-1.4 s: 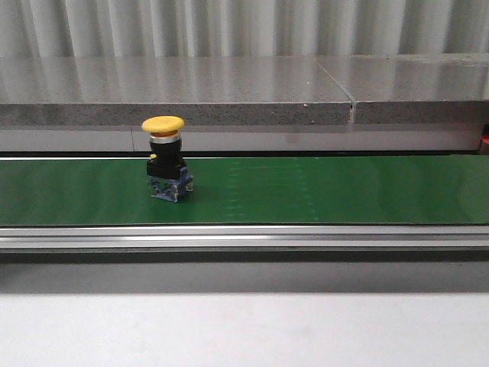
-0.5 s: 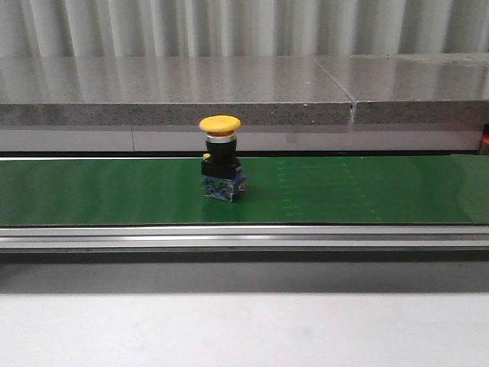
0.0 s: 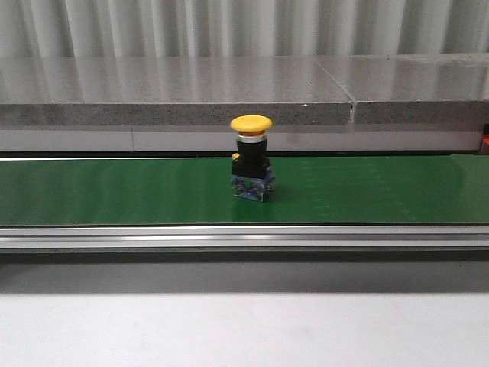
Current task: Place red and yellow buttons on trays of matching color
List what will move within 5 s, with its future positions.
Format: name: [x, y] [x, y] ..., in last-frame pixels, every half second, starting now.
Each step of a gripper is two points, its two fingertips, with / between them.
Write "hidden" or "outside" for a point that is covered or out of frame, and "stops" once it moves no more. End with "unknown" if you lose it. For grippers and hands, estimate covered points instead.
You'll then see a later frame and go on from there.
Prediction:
yellow mushroom push button: [252, 158] [282, 158] [312, 158] [342, 158] [372, 157] [405, 156] [438, 156] [463, 158] hidden hidden hidden
robot's right gripper: outside outside outside outside outside outside [451, 141]/outside [450, 151]/[480, 148] outside outside outside

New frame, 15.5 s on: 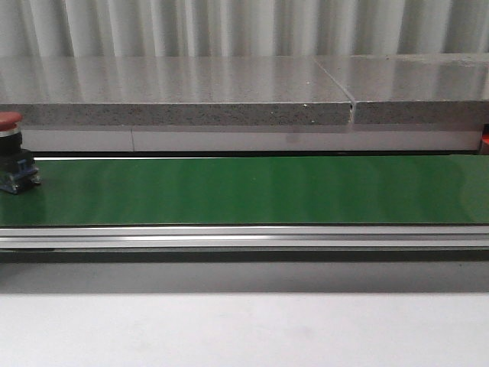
red mushroom push button: [11, 153] [39, 153] [67, 152] [96, 151] [128, 151] [157, 151] [183, 151] [211, 151] [241, 150] [270, 150] [299, 150]

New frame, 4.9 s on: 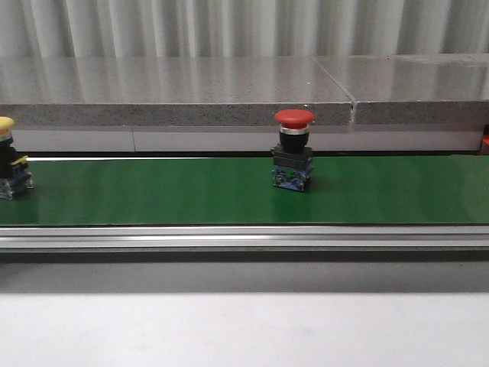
red mushroom push button: [293, 150] [323, 150] [352, 149] [381, 149] [411, 149] [440, 148] hidden hidden hidden hidden hidden
yellow mushroom push button: [5, 158] [32, 158] [59, 158] [87, 157] [117, 157] [146, 156] [175, 156] [204, 156] [232, 155] [261, 155] [289, 155]
robot's right gripper: outside outside outside outside outside [457, 117]/outside [461, 128]/outside outside outside outside outside

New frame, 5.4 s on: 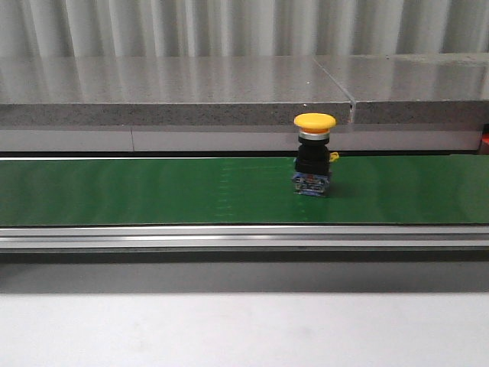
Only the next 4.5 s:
yellow mushroom push button: [313, 154] [342, 154] [372, 154] [404, 154] [435, 154] hidden hidden hidden hidden hidden
robot's right gripper: outside outside outside outside outside [462, 149]/outside [464, 154]/outside outside outside outside

